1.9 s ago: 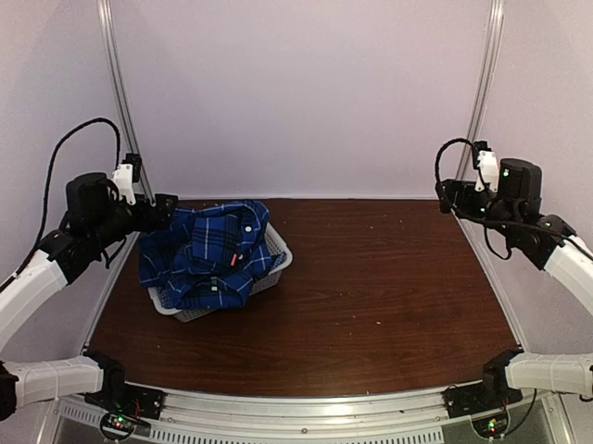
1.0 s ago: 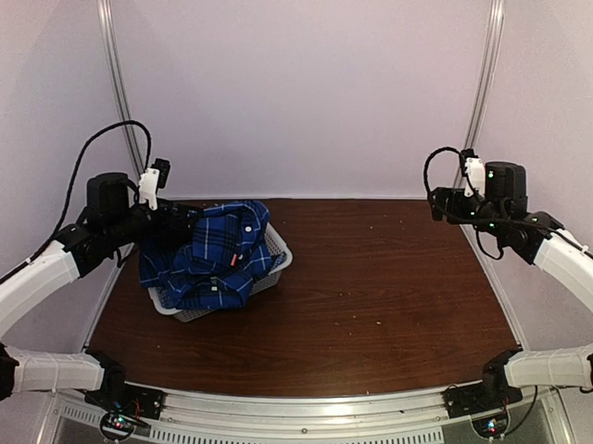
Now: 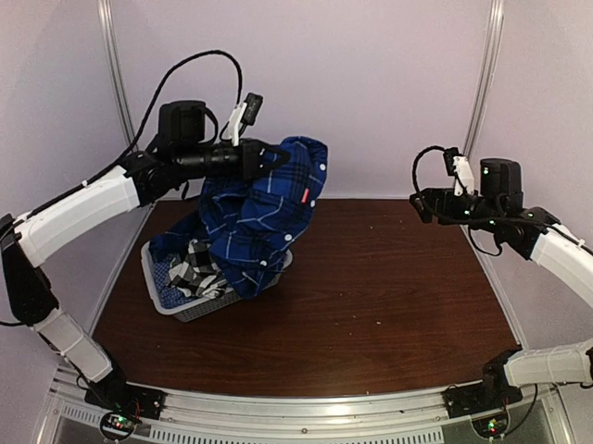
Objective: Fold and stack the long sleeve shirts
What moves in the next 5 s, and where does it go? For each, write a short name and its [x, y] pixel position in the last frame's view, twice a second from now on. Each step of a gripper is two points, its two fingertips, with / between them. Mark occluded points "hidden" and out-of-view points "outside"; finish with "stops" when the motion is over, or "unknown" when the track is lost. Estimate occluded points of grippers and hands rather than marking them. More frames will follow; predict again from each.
blue plaid long sleeve shirt: [254, 216] [331, 209] [355, 253] [370, 299] [371, 301] [371, 301] [371, 297] [371, 297] [371, 297] [380, 297] [383, 299]
white plastic laundry basket: [217, 266] [217, 266] [217, 266] [217, 266] [217, 266] [217, 266] [216, 266] [205, 255] [201, 253] [192, 244] [182, 226]
black and white checked shirt: [215, 259] [215, 259] [215, 259] [215, 259] [215, 259] [215, 259] [215, 256] [206, 243] [203, 239] [193, 228] [186, 211]
left gripper: [290, 157]/[289, 154] [360, 152]/[358, 147] [389, 200]/[382, 193] [366, 232]/[357, 221] [274, 243]/[268, 233] [252, 289]/[252, 278] [238, 305]/[243, 285] [226, 291]/[231, 273] [225, 286]/[228, 271] [217, 252]/[217, 244] [213, 217]/[212, 212]
right gripper: [410, 200]/[419, 194] [422, 183]/[431, 178] [442, 174]/[449, 168] [431, 183]/[439, 176] [346, 258]/[349, 248] [292, 280]/[294, 272] [350, 246]/[352, 241] [326, 252]/[330, 242] [289, 265]/[291, 259] [336, 240]/[338, 235] [337, 247]/[340, 242]

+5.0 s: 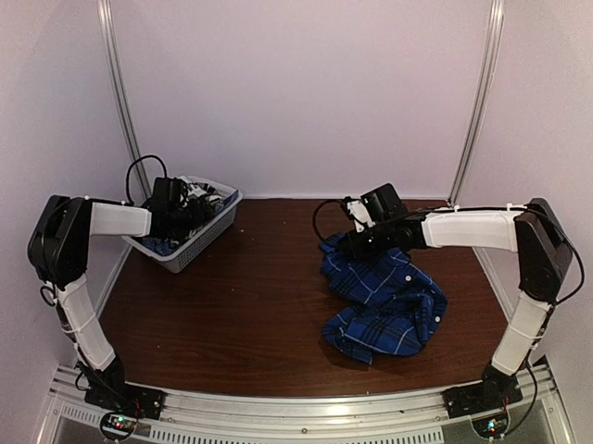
blue plaid long sleeve shirt: [384, 299] [383, 299] [381, 299] [355, 258] [333, 252] [351, 284] [362, 296] [362, 296] [356, 289] [334, 251] [329, 212]
left gripper: [213, 215]/[211, 209] [226, 219]/[222, 207] [259, 239]/[255, 231] [261, 234]/[257, 230] [253, 227]/[250, 224] [281, 251]/[267, 236] [316, 275]/[300, 257] [350, 293]/[343, 282] [330, 258]/[329, 253] [257, 187]/[255, 183] [216, 146]/[214, 142]
right gripper: [337, 248]/[340, 242] [353, 261]/[357, 251] [391, 291]/[394, 285] [374, 216]/[375, 211] [364, 164]/[365, 159] [369, 207]/[370, 201] [378, 239]/[379, 230] [396, 256]/[396, 244] [403, 284]/[403, 274] [405, 240]/[406, 235] [417, 170]/[418, 165]

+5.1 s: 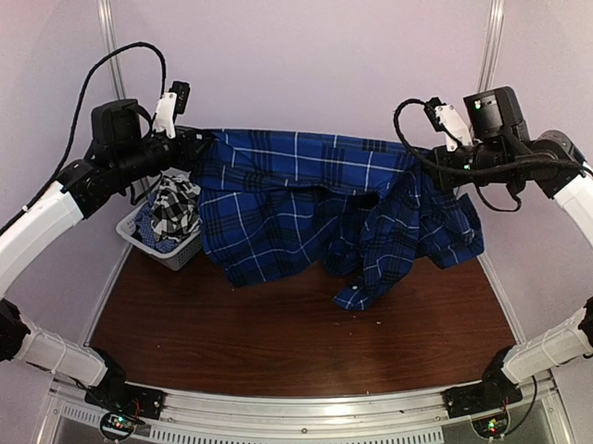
blue plaid long sleeve shirt: [334, 206] [345, 244] [342, 257] [342, 256] [342, 256] [345, 259] stops
left gripper: [214, 140]/[212, 136] [242, 187]/[241, 184] [265, 208]/[263, 204] [263, 208]/[261, 204] [261, 209]/[259, 205] [262, 222]/[258, 214] [257, 250]/[255, 228] [248, 276]/[255, 233] [241, 275]/[262, 234] [239, 283]/[258, 242] [238, 272]/[258, 232]
right gripper: [422, 162]/[423, 157] [430, 205]/[431, 200] [403, 236]/[404, 231] [393, 237]/[395, 232] [392, 235]/[393, 230] [422, 221]/[423, 216] [429, 224]/[430, 220] [425, 226]/[426, 221] [422, 227]/[423, 222] stops

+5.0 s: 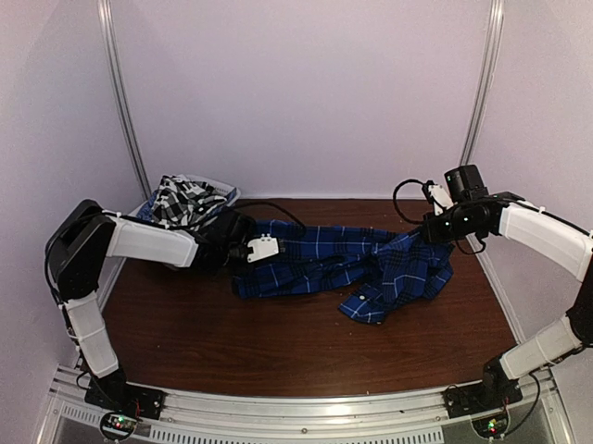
blue plaid long sleeve shirt: [347, 263] [347, 263] [329, 215] [341, 187] [340, 178] [333, 243] [332, 300] [337, 307] stops
left gripper: [237, 272]/[258, 231] [248, 264]/[256, 240] [201, 143]/[199, 139] [178, 104]/[177, 99] [104, 74]/[101, 69] [137, 109]/[135, 104] [244, 197]/[242, 192] [260, 223]/[257, 219] [259, 212]/[254, 207] [266, 199]/[257, 192] [270, 210]/[263, 201]
right gripper: [422, 230]/[423, 226] [425, 227]/[426, 222] [467, 129]/[468, 125] [503, 74]/[505, 70] outside outside [441, 184]/[444, 181] [417, 209]/[425, 209] [418, 214]/[435, 217] [440, 262]/[461, 262] [443, 282]/[463, 280]

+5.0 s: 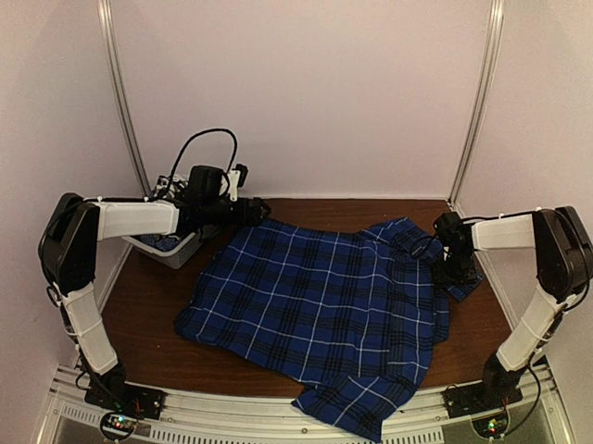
blue plaid long sleeve shirt: [334, 307] [332, 307] [331, 306] [329, 307] [327, 309] [329, 305] [334, 298] [340, 283] [336, 274] [330, 270] [330, 270]
left gripper: [271, 211]/[263, 202] [267, 212]/[259, 202] [262, 213]/[254, 203] [255, 211]/[248, 201] [252, 216]/[244, 206] [257, 238]/[251, 230] [269, 273]/[266, 267] [276, 287]/[274, 283] [273, 273]/[272, 265] [268, 254]/[264, 244] [266, 242]/[258, 233]
right gripper: [443, 283]/[463, 281] [447, 265]/[458, 262] [450, 243]/[455, 238] [424, 230]/[425, 225] [380, 259]/[384, 251] [379, 263]/[384, 254] [391, 261]/[395, 256] [395, 242]/[398, 238] [393, 246]/[396, 237] [380, 302]/[381, 288] [363, 371]/[359, 355]

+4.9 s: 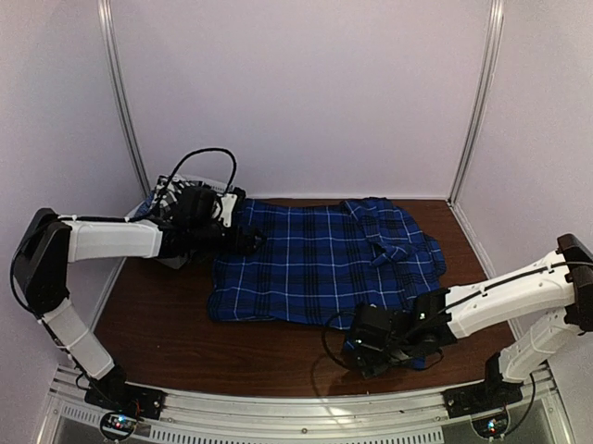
blue plaid long sleeve shirt: [330, 270] [330, 270] [326, 261] [327, 259] [327, 258] [327, 258] [327, 258] [328, 260] [329, 261] [330, 265] [331, 268]
left gripper: [266, 241]/[258, 231] [264, 256]/[250, 243] [291, 285]/[279, 257] [337, 325]/[333, 296] [357, 323]/[351, 290] [360, 315]/[359, 285] [360, 309]/[368, 281] [367, 300]/[371, 283] [374, 291]/[373, 285] [373, 305]/[371, 301] [337, 316]/[345, 286]
right gripper: [362, 372]/[359, 355] [370, 365]/[365, 353] [387, 295]/[388, 291] [389, 279]/[390, 274] [384, 273]/[385, 268] [384, 272]/[385, 268] [387, 270]/[388, 265] [389, 268]/[390, 264] [391, 267]/[392, 262] [394, 273]/[395, 269] [399, 288]/[400, 283]

